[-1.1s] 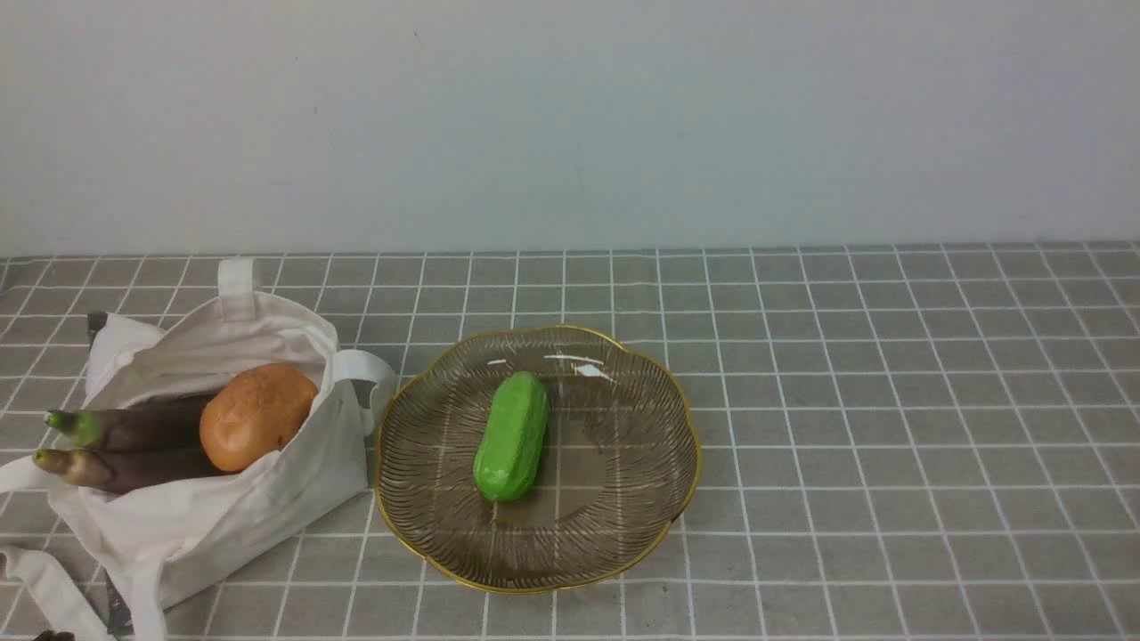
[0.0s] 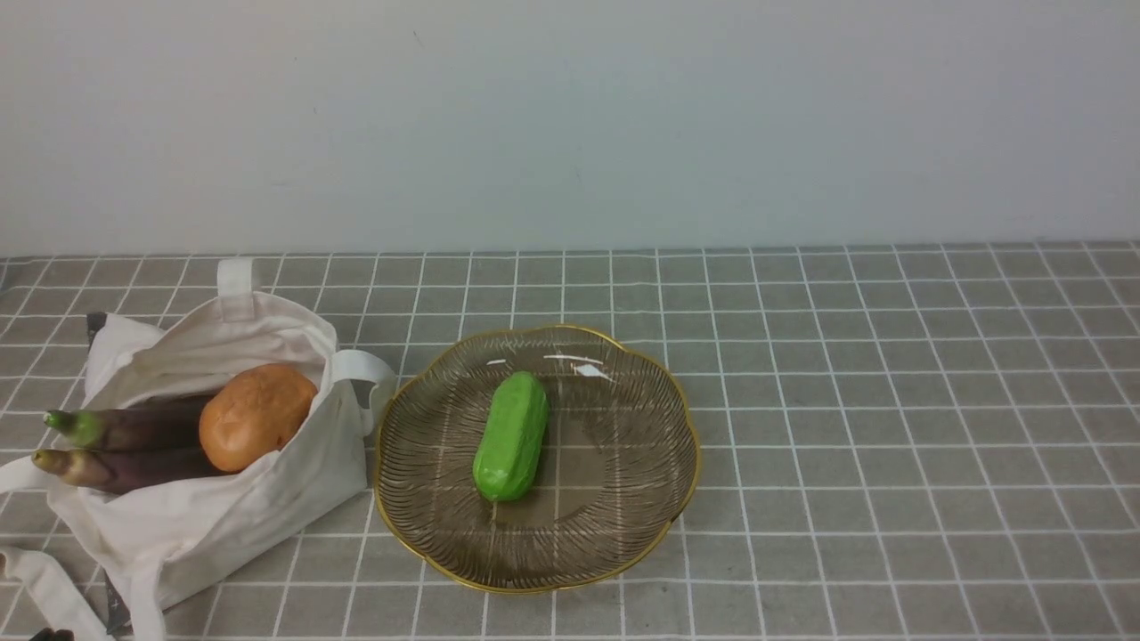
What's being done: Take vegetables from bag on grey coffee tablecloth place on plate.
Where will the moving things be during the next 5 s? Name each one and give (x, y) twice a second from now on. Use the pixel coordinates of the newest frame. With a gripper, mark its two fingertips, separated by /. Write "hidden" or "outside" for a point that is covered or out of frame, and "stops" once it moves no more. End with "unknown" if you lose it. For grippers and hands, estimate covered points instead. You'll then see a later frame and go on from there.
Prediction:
brown potato: (258, 417) (258, 417) (258, 417) (258, 417) (258, 417) (258, 417) (349, 396) (446, 374) (523, 384) (557, 458) (557, 464)
robot's left gripper: outside outside outside (176, 370)/(176, 370) (240, 368)/(251, 370) (199, 391)/(268, 410) (223, 416)/(276, 430) (267, 291)/(328, 310) (532, 400)/(582, 436) (511, 410)/(589, 451) (428, 187)/(428, 187)

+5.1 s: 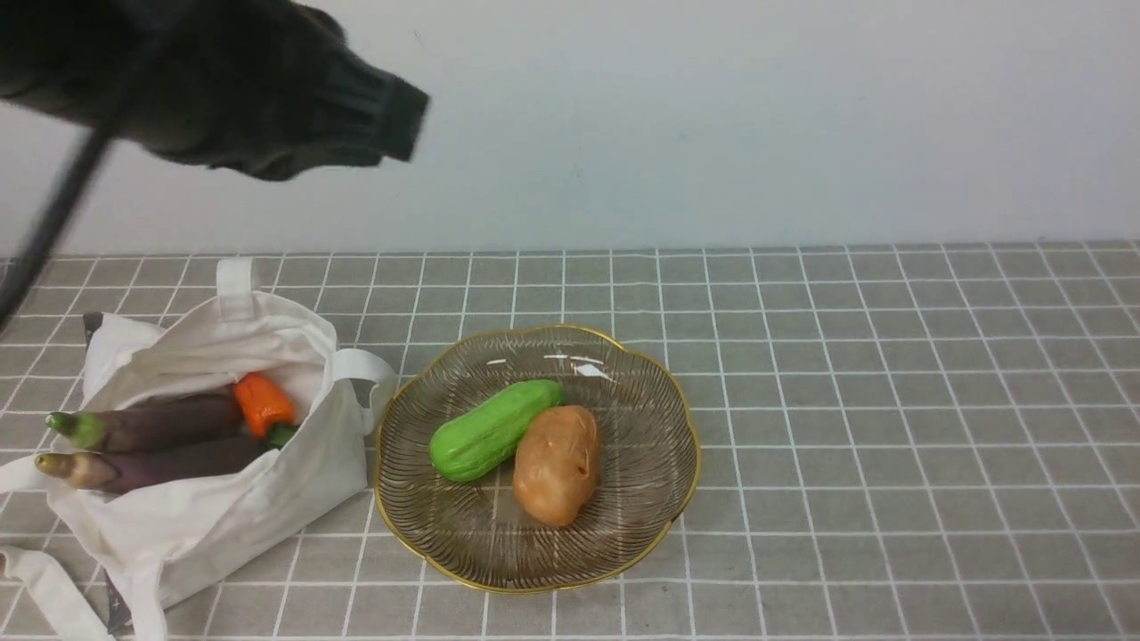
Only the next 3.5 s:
robot's left gripper: (371, 135)/(371, 135) (162, 267)/(162, 267) (61, 282)/(61, 282) (73, 628)/(73, 628) outside stops

